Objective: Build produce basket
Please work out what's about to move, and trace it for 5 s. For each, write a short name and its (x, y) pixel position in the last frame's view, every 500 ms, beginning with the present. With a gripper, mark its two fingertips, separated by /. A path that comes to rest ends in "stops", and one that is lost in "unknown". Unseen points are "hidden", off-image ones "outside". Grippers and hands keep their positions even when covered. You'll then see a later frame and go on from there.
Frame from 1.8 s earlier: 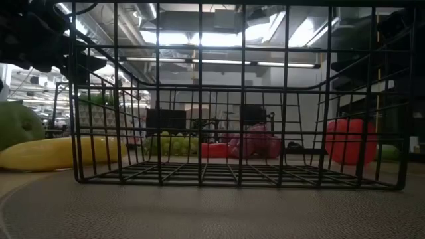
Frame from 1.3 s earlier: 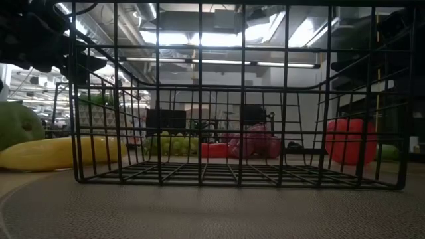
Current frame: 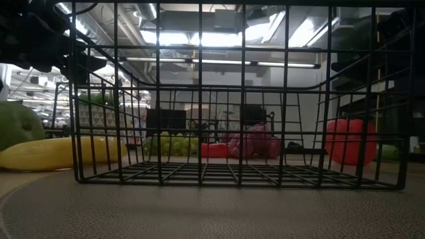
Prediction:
robot's left gripper: (106, 64)/(87, 49) (106, 64)/(87, 49) (106, 63)/(87, 50) (106, 63)/(87, 50) (106, 65)/(88, 48) (109, 67)/(95, 50) (111, 63)/(98, 46) (109, 54)/(92, 35) (117, 47)/(109, 27) (117, 46)/(115, 28) (129, 51)/(128, 30)
robot's right gripper: (357, 71)/(332, 83) (357, 71)/(332, 83) (357, 71)/(332, 83) (357, 71)/(332, 83) (357, 71)/(332, 83) (357, 72)/(332, 83) (357, 72)/(332, 83) (357, 72)/(332, 83) (356, 62)/(334, 88) (359, 17)/(334, 46) (344, 31)/(328, 58)

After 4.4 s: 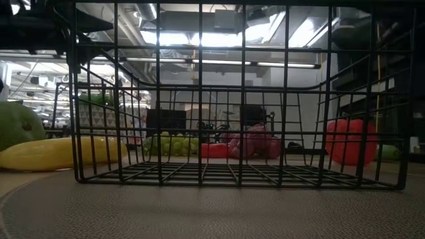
robot's left gripper: (116, 44)/(115, 27) (126, 49)/(124, 28) (153, 45)/(156, 27) (161, 43)/(167, 28) stops
robot's right gripper: (356, 26)/(332, 55) (347, 23)/(330, 50) (331, 53)/(326, 75) (326, 85)/(330, 104) (340, 127)/(355, 145) (334, 107)/(345, 122) (352, 118)/(354, 128) (344, 135)/(352, 139) (342, 134)/(348, 137) (335, 131)/(340, 134) (333, 138)/(338, 140)

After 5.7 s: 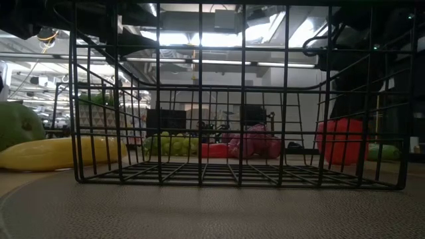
red bell pepper: (342, 141) (323, 108) (282, 40) hidden hidden (321, 112) (258, 128) (256, 135) (275, 138) (278, 139) (278, 139)
robot's right gripper: (331, 137)/(331, 137) (320, 107)/(320, 107) (277, 17)/(277, 17) outside outside outside outside outside (309, 18)/(309, 21) (320, 65)/(322, 66) (345, 107)/(346, 107)

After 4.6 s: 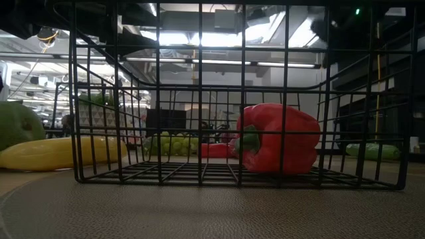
robot's right gripper: (323, 76)/(325, 76) (347, 110)/(348, 110) (345, 114)/(349, 113) (343, 117)/(353, 112) (349, 124)/(361, 122) (345, 125)/(356, 124) (355, 144)/(366, 141) (352, 146)/(362, 144) (351, 146)/(369, 142) (359, 169)/(382, 167) (358, 173)/(379, 171)

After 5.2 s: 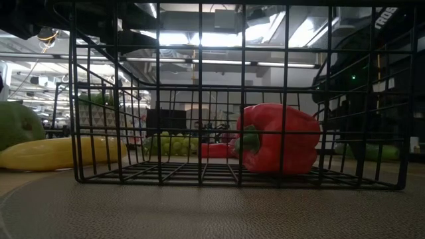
green cucumber: (367, 151) (358, 149) (319, 131) (265, 68) (256, 17) (260, 17) (259, 25) (262, 26) (265, 28) (276, 23) (284, 17)
robot's right gripper: (357, 173)/(372, 172) (355, 170)/(363, 170) (312, 150)/(318, 151) (253, 93)/(256, 99) (237, 10)/(233, 23) (254, 15)/(248, 28) (251, 38)/(247, 47) (256, 44)/(252, 53) (256, 44)/(252, 53) (256, 43)/(251, 52) (273, 13)/(261, 27)

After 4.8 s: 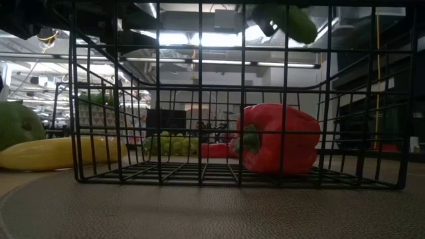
green cucumber: (286, 17) (282, 17) (290, 11) (264, 104) (202, 147) (205, 148) (212, 148) stops
robot's right gripper: (272, 18)/(260, 31) (269, 14)/(257, 28) outside/(259, 16) outside/(245, 12) outside/(245, 14) outside/(315, 10) (422, 50)/(417, 63) outside outside outside outside

